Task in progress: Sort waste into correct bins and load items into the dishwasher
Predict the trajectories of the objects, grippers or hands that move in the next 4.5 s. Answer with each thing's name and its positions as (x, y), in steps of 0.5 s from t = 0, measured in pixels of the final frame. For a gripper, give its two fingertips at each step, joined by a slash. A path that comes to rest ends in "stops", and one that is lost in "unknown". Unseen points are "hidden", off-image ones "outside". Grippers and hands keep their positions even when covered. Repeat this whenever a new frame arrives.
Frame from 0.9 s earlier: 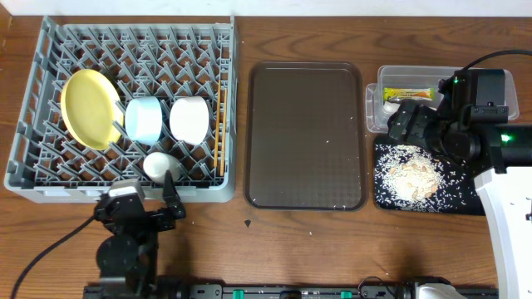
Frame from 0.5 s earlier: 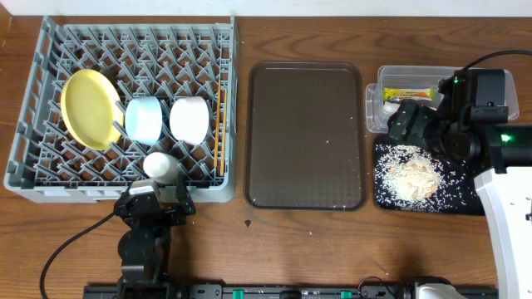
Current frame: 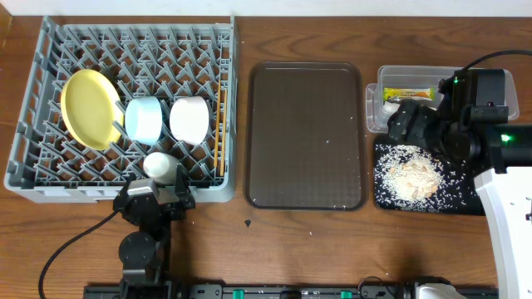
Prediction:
right gripper: (391, 126)/(401, 104) (391, 126)/(401, 104) (395, 121)/(403, 101) (393, 147)/(426, 131) (381, 175)/(432, 158) (375, 180)/(425, 162) stops

